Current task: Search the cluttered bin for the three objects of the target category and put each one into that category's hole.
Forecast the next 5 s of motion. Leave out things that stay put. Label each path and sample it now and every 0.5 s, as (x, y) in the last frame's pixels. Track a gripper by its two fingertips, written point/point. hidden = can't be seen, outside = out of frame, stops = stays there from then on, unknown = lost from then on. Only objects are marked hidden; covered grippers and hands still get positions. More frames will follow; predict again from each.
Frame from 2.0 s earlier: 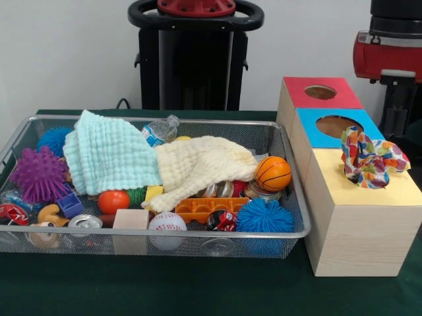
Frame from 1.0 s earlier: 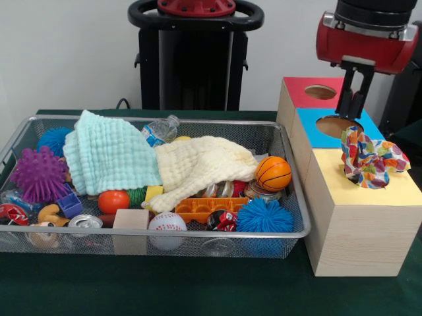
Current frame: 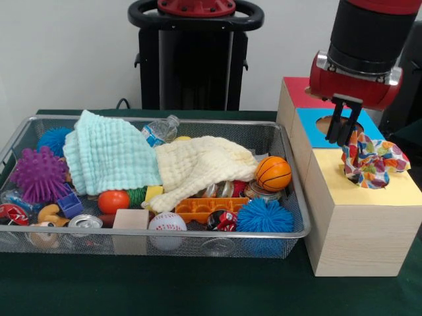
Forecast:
crumpled colorful paper: (371, 160) (376, 163) (384, 167) stops
gripper: (333, 142)/(333, 142) (344, 160)/(344, 160) (361, 178)/(361, 178) (366, 187)/(366, 187) stops

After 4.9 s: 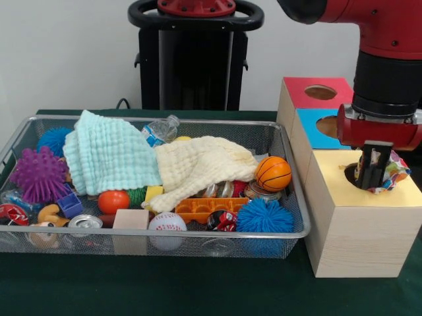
crumpled colorful paper: (383, 171) (383, 171) (383, 171) (378, 169) (374, 168) (375, 167) (378, 169) stops
gripper: (365, 188)/(365, 188) (365, 188)/(365, 188) (364, 188)/(364, 188) (359, 186)/(359, 186) (347, 180)/(347, 180) (351, 182)/(351, 182) (357, 186)/(357, 186) (357, 187)/(357, 187) (357, 186)/(357, 186) (358, 185)/(358, 185) (357, 182)/(357, 182)

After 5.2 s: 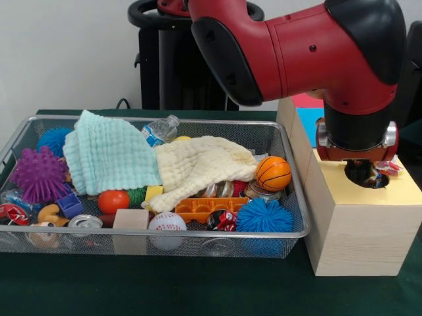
gripper: (354, 181)/(354, 181) (354, 183)/(354, 183) (357, 192)/(357, 192) (363, 171)/(363, 171) (374, 131)/(374, 131) (370, 144)/(370, 144) (351, 178)/(351, 178) (359, 183)/(359, 183) (373, 181)/(373, 181) (383, 179)/(383, 179) (385, 182)/(385, 182)

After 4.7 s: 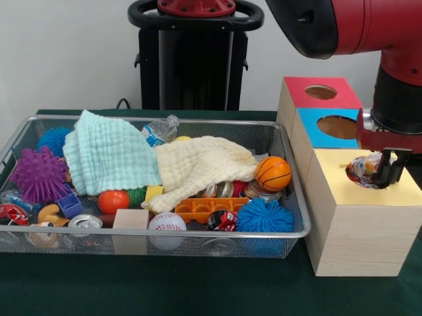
crumpled colorful paper: (372, 169) (372, 169) (372, 169) (371, 170) (369, 172) (368, 177) (369, 179) (368, 179) (366, 170) stops
gripper: (383, 180)/(383, 180) (384, 181)/(384, 181) (383, 181)/(383, 181) (372, 183)/(372, 183) (352, 192)/(352, 192) (353, 211)/(353, 211) (353, 215)/(353, 215) (353, 213)/(353, 213) (357, 178)/(357, 178) (382, 106)/(382, 106) (416, 85)/(416, 85)

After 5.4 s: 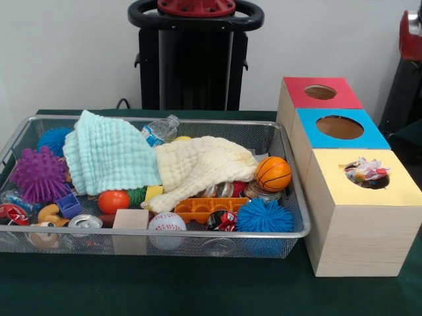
gripper: outside (418, 148)/(418, 148) (416, 152)/(416, 152) (416, 140)/(416, 140) (391, 139)/(391, 139) (362, 153)/(362, 153) (352, 181)/(352, 181) (355, 190)/(355, 190) (363, 174)/(363, 174) (381, 155)/(381, 155) (373, 169)/(373, 169)

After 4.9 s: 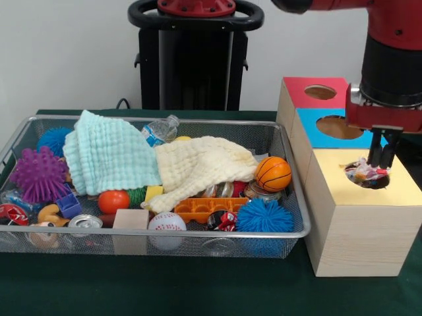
gripper: (375, 164)/(375, 164) (363, 186)/(363, 186) (364, 190)/(364, 190) (374, 183)/(374, 183) (386, 166)/(386, 166) (354, 173)/(354, 173) (341, 186)/(341, 186) (373, 171)/(373, 171) (390, 162)/(390, 162) (378, 175)/(378, 175) (372, 187)/(372, 187)

